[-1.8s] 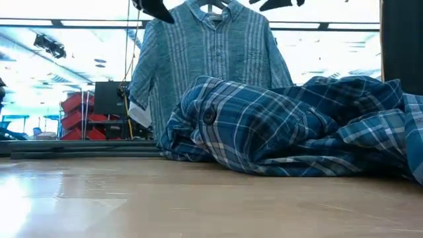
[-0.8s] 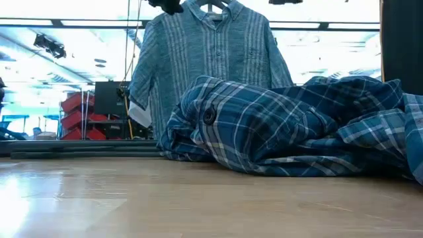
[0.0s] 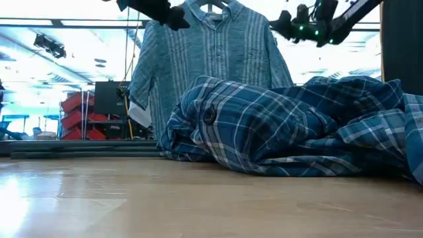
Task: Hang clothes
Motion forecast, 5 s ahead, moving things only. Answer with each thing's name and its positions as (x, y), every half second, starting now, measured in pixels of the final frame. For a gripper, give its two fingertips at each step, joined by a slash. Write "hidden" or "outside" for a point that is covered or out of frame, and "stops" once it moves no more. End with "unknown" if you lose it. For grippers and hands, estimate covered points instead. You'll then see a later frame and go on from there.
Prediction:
teal striped shirt: (211, 79) (213, 79) (214, 78) (214, 77) (212, 73) (209, 69) stops
left gripper: (190, 26)/(176, 30) (193, 33)/(180, 36) (196, 39)/(183, 42) (196, 41)/(183, 43) (199, 34)/(186, 37) (202, 29)/(188, 32) outside outside (159, 10)/(163, 10) stops
right gripper: (268, 24)/(284, 12) (259, 17)/(278, 6) (250, 10)/(272, 1) (245, 5)/(257, 2) outside outside outside outside outside outside outside

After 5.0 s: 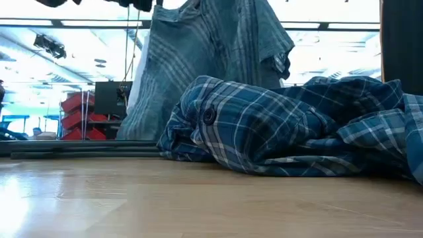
teal striped shirt: (208, 70) (206, 70) (204, 70) (202, 69) (194, 66) (188, 44) (192, 23) (227, 15) (223, 45) (227, 68) (230, 75)
left gripper: (158, 8)/(161, 8) (156, 9)/(159, 8) (157, 12)/(165, 9) (153, 6)/(164, 5) (143, 2)/(154, 1) outside outside outside outside outside (184, 13)/(198, 11)

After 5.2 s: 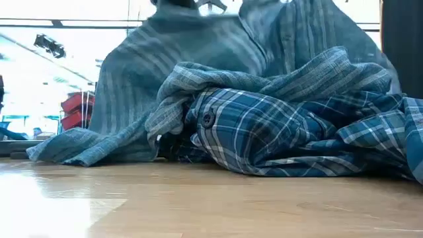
teal striped shirt: (229, 76) (221, 81) (223, 81) (220, 79) (209, 75) (197, 70) (196, 70) (199, 69) (200, 70) (200, 68) (212, 74)
left gripper: (184, 13)/(198, 11) (190, 8)/(202, 11) (195, 11)/(206, 13) outside outside outside outside outside outside outside outside
right gripper: outside outside (265, 13)/(272, 10) (305, 9)/(315, 8) (302, 7)/(311, 7) (299, 4)/(307, 6) outside outside outside outside outside

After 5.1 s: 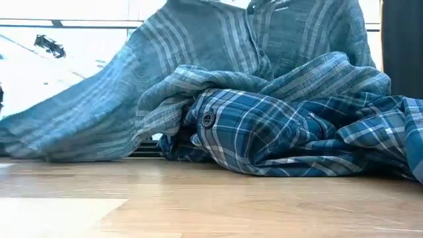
teal striped shirt: (215, 75) (220, 75) (222, 76) (228, 79) (234, 80) (237, 81) (237, 83) (234, 85) stops
gray hanger of the teal shirt: hidden hidden hidden hidden hidden hidden (220, 29) (211, 35) (206, 39) stops
left gripper: outside outside (201, 3)/(209, 4) (201, 6)/(211, 9) (200, 15)/(214, 15) (197, 27)/(217, 21) (184, 41)/(205, 32) (173, 48)/(194, 38) (172, 51)/(193, 42) (173, 51)/(194, 41) (176, 49)/(197, 39)
right gripper: outside outside outside outside outside outside (308, 3)/(313, 4) (306, 1)/(311, 1) outside (308, 5)/(333, 22) (288, 11)/(322, 20)

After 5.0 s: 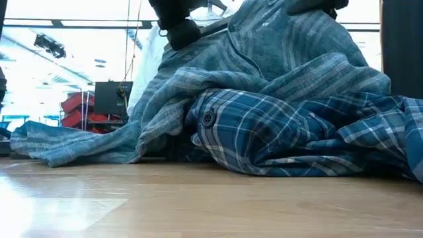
teal striped shirt: (233, 85) (234, 84) (235, 83) (236, 84) (237, 85) (237, 85) (236, 86) (235, 88) (235, 89) (235, 91) (235, 99)
gray hanger of the teal shirt: (208, 36) (203, 40) (198, 43) (200, 37) (201, 32) (202, 31) (202, 32) (204, 35) (206, 35) (204, 28) (186, 18)
left gripper: (176, 49)/(198, 38) (173, 51)/(193, 44) (169, 53)/(187, 51) (170, 50)/(192, 48) (172, 47)/(197, 46) (172, 45)/(198, 45) (171, 46)/(196, 44) (169, 48)/(192, 43) (171, 47)/(192, 40) (180, 37)/(197, 32) (183, 18)/(189, 20)
right gripper: (287, 12)/(321, 20) outside outside outside outside outside outside outside (294, 7)/(311, 9) outside outside

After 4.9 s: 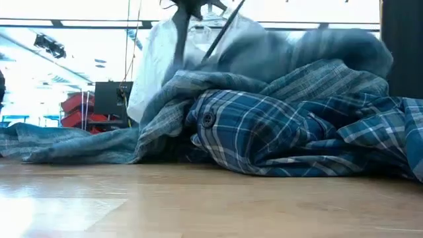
gray hanger of the teal shirt: (198, 17) (156, 21) (112, 57) (91, 100) hidden hidden hidden hidden hidden hidden hidden
white shirt: (206, 81) (206, 81) (206, 81) (206, 81) (206, 81) (206, 81) (206, 81) (207, 80) (208, 80) (208, 78) (207, 70)
left gripper: (196, 18)/(202, 20) (147, 20)/(153, 19) (117, 58)/(121, 56) (106, 98)/(108, 97) (125, 91)/(128, 89) (167, 32)/(178, 23) (161, 21)/(168, 16) (166, 18)/(161, 8) (174, 24)/(161, 11) (176, 22)/(167, 16) (175, 10)/(171, 10)
right gripper: outside (311, 11)/(314, 7) (307, 5)/(310, 3) (304, 1)/(307, 1) outside (274, 5)/(276, 2) (265, 6)/(267, 2) (263, 8)/(265, 3) (263, 10)/(267, 4) (263, 22)/(266, 17) (262, 33)/(263, 27)

